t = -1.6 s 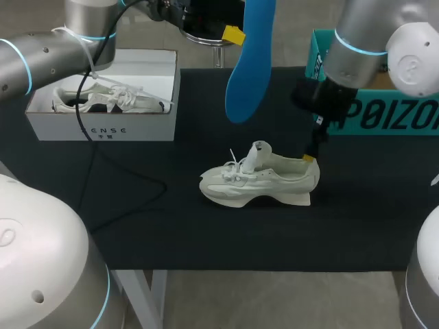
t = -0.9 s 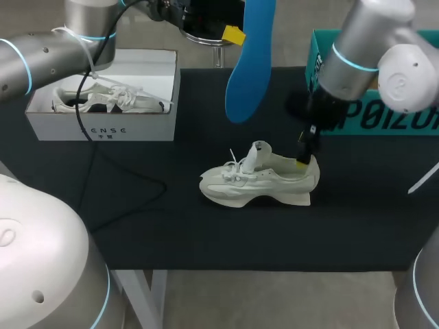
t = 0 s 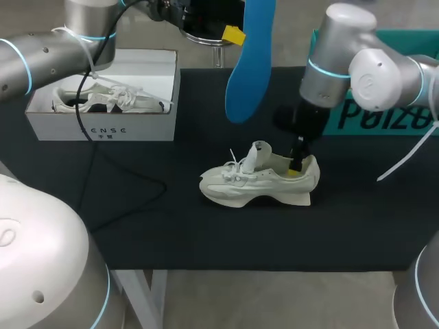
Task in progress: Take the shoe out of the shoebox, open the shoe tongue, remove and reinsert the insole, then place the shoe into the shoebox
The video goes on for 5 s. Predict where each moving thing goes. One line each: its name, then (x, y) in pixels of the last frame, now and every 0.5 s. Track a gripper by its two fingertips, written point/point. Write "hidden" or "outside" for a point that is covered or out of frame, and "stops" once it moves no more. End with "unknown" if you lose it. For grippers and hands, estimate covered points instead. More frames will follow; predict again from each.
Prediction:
white sneaker: (261, 180) (264, 173) (271, 166) (278, 160) (285, 159) (305, 162) (316, 164) (312, 164) (307, 168) (299, 171) (286, 173)
robot's right gripper: (291, 177)/(293, 162) (292, 171)/(293, 169) (305, 160)/(305, 158) (311, 152)/(311, 150) (314, 152)/(314, 151) (347, 174)/(348, 173) (351, 176)/(353, 176) (340, 184)/(342, 184) (339, 191)/(341, 191) (320, 192)/(323, 193) (303, 194)/(305, 194)

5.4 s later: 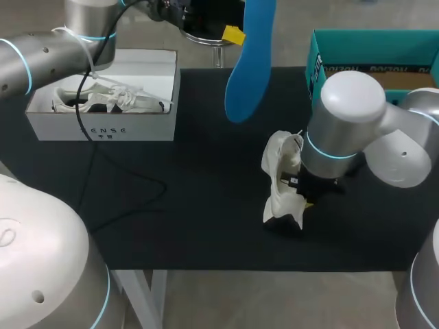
robot's right gripper: (301, 204)/(303, 205) (297, 191)/(319, 197) (320, 165)/(355, 176) (339, 159)/(374, 171) (361, 133)/(388, 155) (378, 120)/(390, 150) (369, 118)/(363, 150) (344, 120)/(333, 153) (307, 119)/(299, 154) (280, 116)/(274, 151) (278, 110)/(273, 145)

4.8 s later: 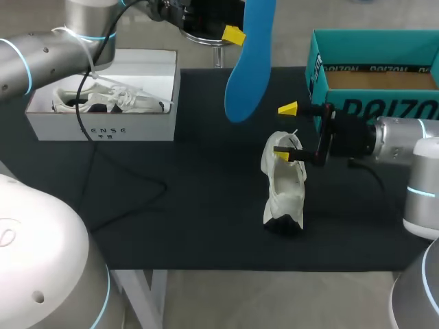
blue and black insole: (252, 56) (255, 57) (241, 82) (235, 117) (256, 138) (262, 146) (262, 158) (263, 159) (263, 158) (273, 153) (279, 145)
robot's left gripper: (243, 41)/(243, 41) (245, 45)/(245, 45) (228, 74)/(228, 74) (227, 111)/(227, 111) (245, 139)/(245, 139) (245, 140)/(245, 141) (247, 157)/(247, 157) (249, 160)/(249, 160) (251, 158)/(251, 158) (261, 153)/(260, 153) (267, 151)/(267, 151)
robot's right gripper: (278, 112)/(273, 147) (278, 110)/(273, 145) (278, 110)/(273, 145) (278, 110)/(273, 145) (278, 110)/(273, 145) (278, 110)/(273, 145) (278, 110)/(273, 145) (278, 110)/(273, 145) (278, 110)/(273, 145) (278, 110)/(273, 145) (276, 122)/(274, 135)

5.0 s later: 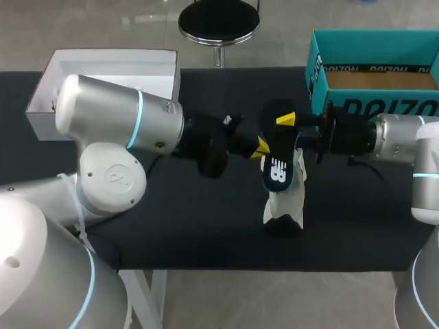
robot's left gripper: (267, 151)/(267, 151) (272, 148)/(265, 157) (258, 103)/(239, 138) (248, 93)/(221, 125) (249, 93)/(220, 122) (291, 83)/(254, 105) (284, 67)/(244, 81) (295, 67)/(255, 86) (263, 59)/(230, 89) (230, 83)/(208, 121) (241, 105)/(230, 145)

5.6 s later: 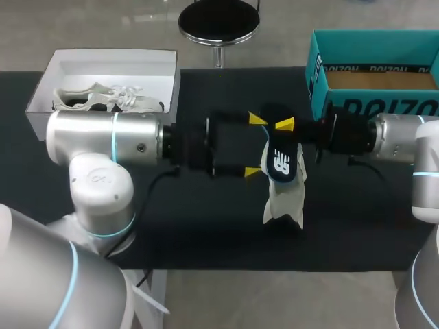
blue and black insole: (280, 143) (280, 143) (281, 137) (281, 134) (282, 135) (279, 137) (281, 134) (283, 130) (287, 133) (293, 135) (294, 154)
robot's left gripper: (265, 126)/(260, 166) (277, 122)/(274, 161) (286, 133)/(286, 142) (288, 135)/(288, 138) (289, 133)/(289, 135) (283, 133)/(283, 135) (282, 128)/(282, 130) (287, 124)/(287, 126) (292, 129)/(292, 131) (298, 133)/(298, 135) (308, 160)/(308, 163)
robot's right gripper: (275, 127)/(275, 129) (275, 127)/(275, 129) (275, 127)/(275, 129) (276, 126)/(276, 128) (281, 120)/(279, 136) (334, 120)/(333, 151) (359, 144)/(369, 170) (375, 156)/(390, 171) (406, 168)/(426, 166) (408, 161)/(428, 161) (407, 159)/(426, 159)

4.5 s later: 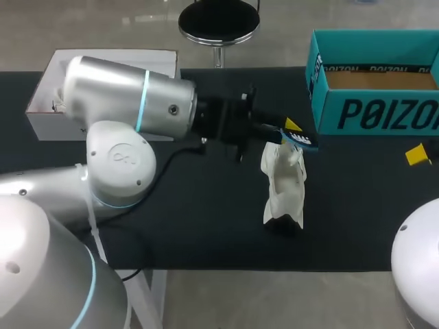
blue and black insole: (293, 135) (294, 154) (295, 172) (297, 176) (297, 179) (294, 179) (291, 179) (291, 179) (290, 178) (289, 176) (289, 174)
robot's left gripper: (298, 133)/(298, 135) (308, 160)/(308, 163) (306, 182)/(305, 185) (308, 178)/(307, 180) (309, 183)/(308, 186) (306, 185)/(305, 187) (297, 180)/(296, 182) (304, 172)/(298, 187) (302, 181)/(301, 182) (294, 172)/(293, 174) (300, 174)/(300, 176)

